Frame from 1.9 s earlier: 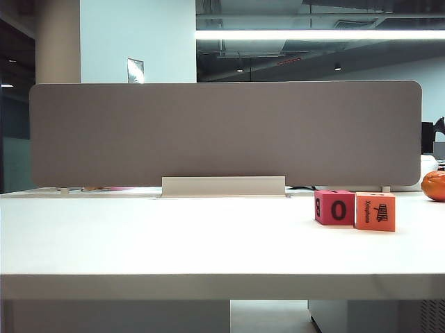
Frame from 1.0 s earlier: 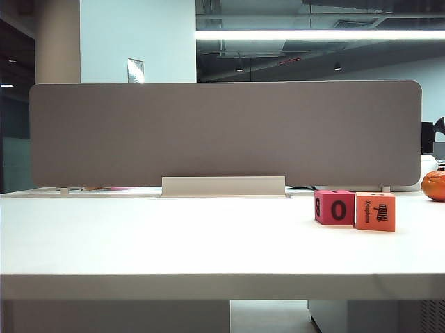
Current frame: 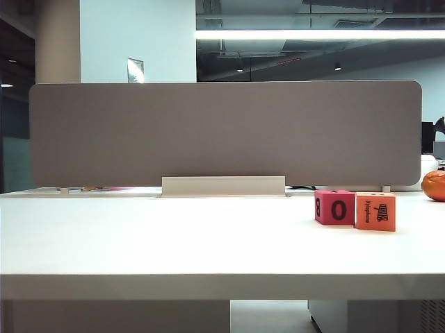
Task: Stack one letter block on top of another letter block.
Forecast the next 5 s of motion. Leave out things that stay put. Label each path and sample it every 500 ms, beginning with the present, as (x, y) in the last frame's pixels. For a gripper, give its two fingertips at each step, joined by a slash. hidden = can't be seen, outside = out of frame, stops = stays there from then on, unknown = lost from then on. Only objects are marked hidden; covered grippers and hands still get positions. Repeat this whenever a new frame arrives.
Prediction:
orange letter block: (375, 212) (375, 212) (375, 212) (375, 212) (375, 212) (375, 212) (375, 212) (376, 212) (374, 211) (376, 180) (369, 152)
robot's left gripper: outside outside outside outside outside (3, 80)/(3, 80) stops
robot's right gripper: outside outside outside outside (417, 103)/(427, 103) (376, 149)/(419, 150) (354, 192)/(395, 189) (359, 211)/(403, 207) (364, 206)/(392, 203) (386, 188)/(404, 185) (360, 143)/(376, 142)

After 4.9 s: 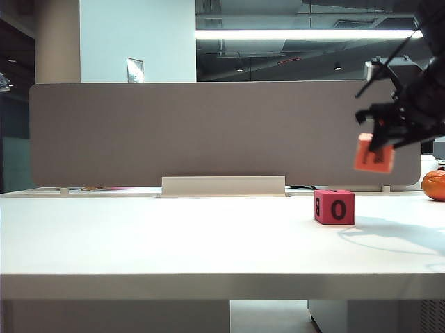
orange letter block: (375, 153) (348, 146) (338, 159) (331, 175) stops
robot's left gripper: (4, 80)/(4, 80) (3, 87)/(3, 87) (3, 88)/(3, 88) (3, 90)/(3, 90) (2, 94)/(2, 94) (2, 94)/(2, 94) (1, 100)/(1, 100) outside stops
robot's right gripper: (372, 149)/(389, 147) (337, 128)/(352, 129) (334, 152)/(355, 154) (322, 167)/(351, 168) (321, 166)/(358, 167) (317, 157)/(358, 159) (348, 135)/(349, 135) (392, 96)/(393, 96) (437, 84)/(439, 85) outside outside

